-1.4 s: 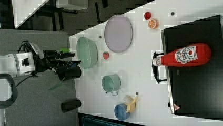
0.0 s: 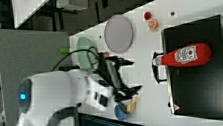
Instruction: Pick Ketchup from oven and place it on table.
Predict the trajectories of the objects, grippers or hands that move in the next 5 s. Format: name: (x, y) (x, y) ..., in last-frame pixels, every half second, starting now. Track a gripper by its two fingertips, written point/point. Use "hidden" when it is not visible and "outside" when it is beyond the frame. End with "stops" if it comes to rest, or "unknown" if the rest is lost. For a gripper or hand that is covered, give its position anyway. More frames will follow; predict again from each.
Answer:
red ketchup bottle: (185, 56) (185, 56) (186, 57) (188, 59) (181, 58) (163, 55) (99, 44) (109, 54) (119, 64) (128, 73) (134, 75)
black robot gripper: (134, 63)/(143, 86) (159, 54)/(165, 81) (174, 50)/(179, 76) (184, 48)/(188, 72) (181, 46)/(183, 69) (162, 44)/(164, 66) (96, 35)/(108, 53) (106, 46)/(117, 61) (116, 57)/(126, 69) (125, 68)/(134, 77) (122, 65)/(130, 75)

